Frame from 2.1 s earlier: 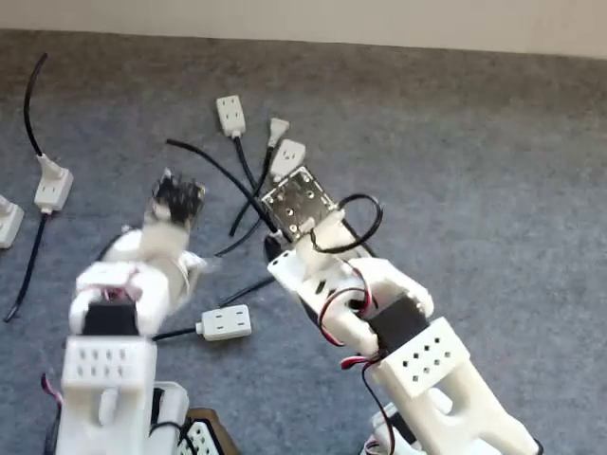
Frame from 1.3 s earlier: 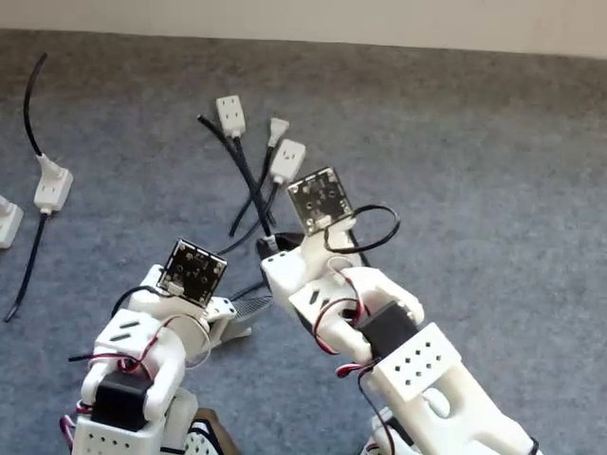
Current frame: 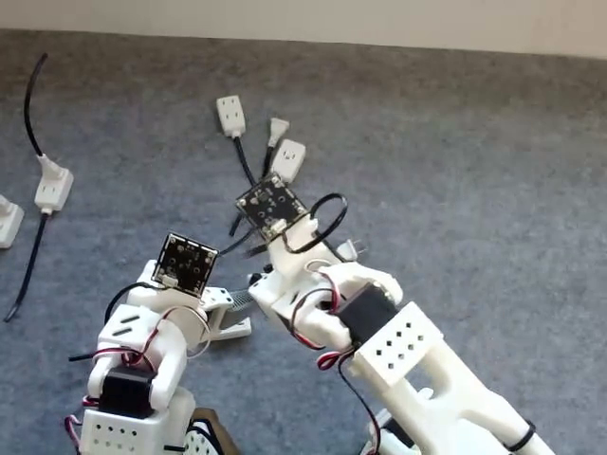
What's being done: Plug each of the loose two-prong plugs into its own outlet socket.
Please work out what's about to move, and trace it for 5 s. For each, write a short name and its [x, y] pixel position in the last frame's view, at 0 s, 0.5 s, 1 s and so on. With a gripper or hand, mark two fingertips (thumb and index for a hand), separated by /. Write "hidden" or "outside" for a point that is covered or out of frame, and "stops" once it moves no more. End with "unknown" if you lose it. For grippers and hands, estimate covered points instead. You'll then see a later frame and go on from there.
left gripper: [262, 294]/[197, 303] [249, 280]/[184, 287] [217, 243]/[149, 245] [145, 231]/[76, 222] [88, 254]/[21, 252] [87, 248]/[19, 243] [120, 262]/[52, 245] [185, 293]/[129, 267] [246, 293]/[184, 291] [254, 286]/[186, 296] [234, 271]/[163, 283]
right gripper: [252, 279]/[270, 268] [255, 279]/[271, 267] [258, 277]/[266, 263] [253, 295]/[256, 278] [243, 309]/[240, 292] [285, 249]/[299, 241] [307, 248]/[326, 245] [302, 271]/[321, 265] [282, 275]/[300, 267] [266, 270]/[284, 262] [266, 267]/[284, 259]

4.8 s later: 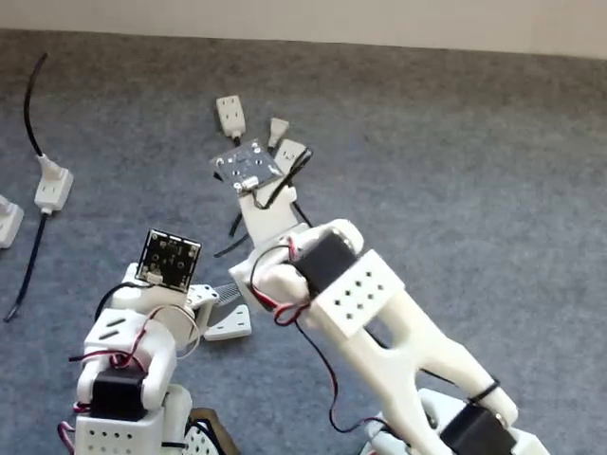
white outlet socket with black cord: [226, 323] [226, 323] [226, 323] [226, 323] [226, 323] [226, 323] [226, 323] [226, 323] [224, 326] [218, 333] [216, 339]
left gripper: [250, 287]/[182, 299] [209, 247]/[135, 259] [164, 224]/[93, 241] [119, 206]/[53, 228] [74, 188]/[13, 216] [65, 184]/[5, 213] stops
right gripper: [262, 276]/[280, 267] [271, 253]/[290, 248] [265, 265]/[284, 261] [255, 285]/[274, 282] [245, 305]/[264, 303] [243, 305]/[262, 303] [244, 303]/[263, 302] [248, 306]/[267, 304] [245, 311]/[264, 308] [229, 323]/[247, 318] [220, 334]/[238, 327]

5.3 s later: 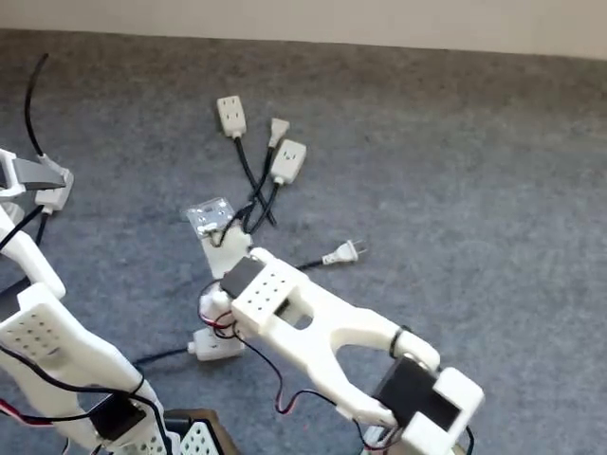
left gripper: [65, 184]/[5, 213] [118, 190]/[47, 197] [163, 270]/[115, 249] [201, 353]/[182, 307] [218, 375]/[212, 324] [222, 372]/[222, 328] [204, 355]/[200, 320] [186, 339]/[179, 312] [156, 303]/[145, 282] [123, 262]/[107, 245] [90, 221]/[70, 208]
right gripper: [222, 339]/[240, 333] [302, 237]/[344, 223] [345, 267]/[387, 256] [371, 320]/[407, 313] [370, 332]/[402, 324] [370, 332]/[402, 324] [370, 333]/[402, 325] [370, 334]/[401, 326] stops

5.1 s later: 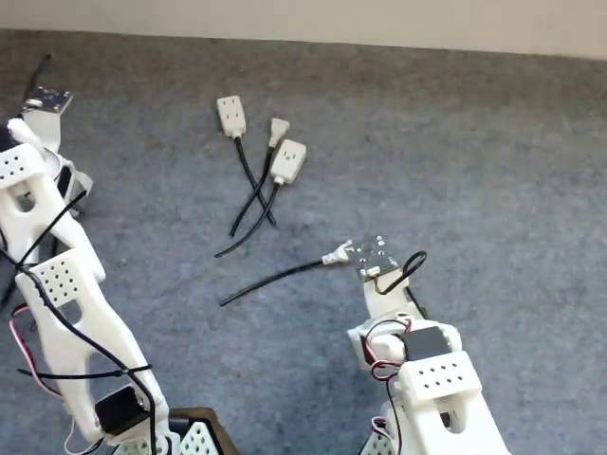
white outlet socket with black cord: [230, 116] [230, 116] [230, 116] [230, 116] hidden [235, 108] [235, 108] [237, 114] [239, 125] [185, 148] [196, 171]
white two-prong plug with black cord: [278, 131] [278, 131] [278, 131] [278, 131] [278, 131] [278, 131] [278, 131] [278, 131] [278, 131] [266, 140] [263, 143]
left gripper: [83, 212]/[63, 201] [107, 207]/[73, 196] [130, 201]/[84, 191] [185, 194]/[144, 177] [233, 168]/[204, 153] [237, 142]/[208, 135] [245, 129]/[214, 124] [250, 129]/[220, 123] [249, 135]/[224, 127] [192, 160]/[169, 147] [194, 187]/[176, 166]
human hand: outside outside outside outside [33, 453]/[58, 446] [54, 453]/[79, 447] [81, 449]/[109, 435] outside outside outside outside

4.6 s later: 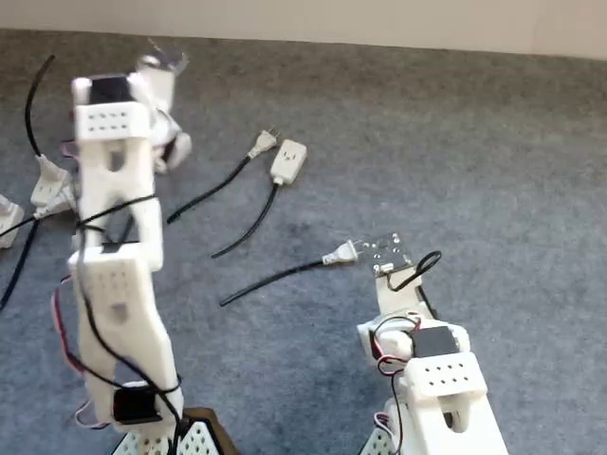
white outlet socket with black cord: [174, 151] [201, 176] [234, 271] [259, 346] [253, 344] stops
left gripper: [179, 163]/[157, 149] [197, 192]/[180, 171] [226, 286]/[216, 262] [243, 356]/[239, 328] [217, 325]/[211, 289] [199, 263]/[176, 245] [182, 251]/[155, 246] [181, 251]/[154, 249] [193, 256]/[166, 252] stops
right gripper: [375, 334]/[406, 326] [375, 334]/[406, 326] [374, 333]/[405, 325] [374, 332]/[405, 324] [374, 332]/[405, 324] [365, 321]/[398, 313] [326, 273]/[366, 266] [317, 254]/[355, 256] [313, 240]/[347, 252] [321, 245]/[349, 263] [326, 245]/[347, 264]

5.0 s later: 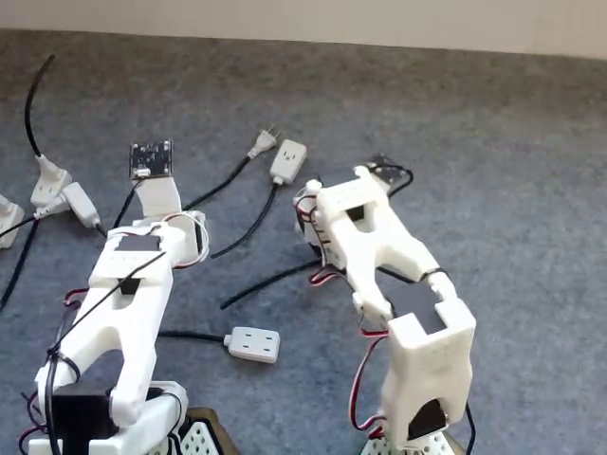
white two-prong plug with black cord: hidden hidden hidden hidden hidden hidden [258, 315] [263, 289] [269, 276] [271, 291] [269, 300]
left gripper: [197, 257]/[170, 253] [198, 259]/[171, 255] [198, 259]/[171, 255] [201, 265]/[171, 261] [217, 236]/[161, 225] [232, 261]/[171, 256] [244, 284]/[184, 284] [251, 292]/[190, 293] [250, 286]/[188, 290] [245, 269]/[182, 283] [263, 282]/[197, 296]
right gripper: [326, 245]/[347, 264] [330, 248]/[346, 261] [328, 193]/[347, 193] [321, 206]/[337, 194] [308, 295]/[322, 281] [276, 333]/[288, 318] [262, 332]/[275, 316] [266, 305]/[281, 289] [273, 290]/[287, 275] [275, 303]/[288, 286] [273, 312]/[285, 295]

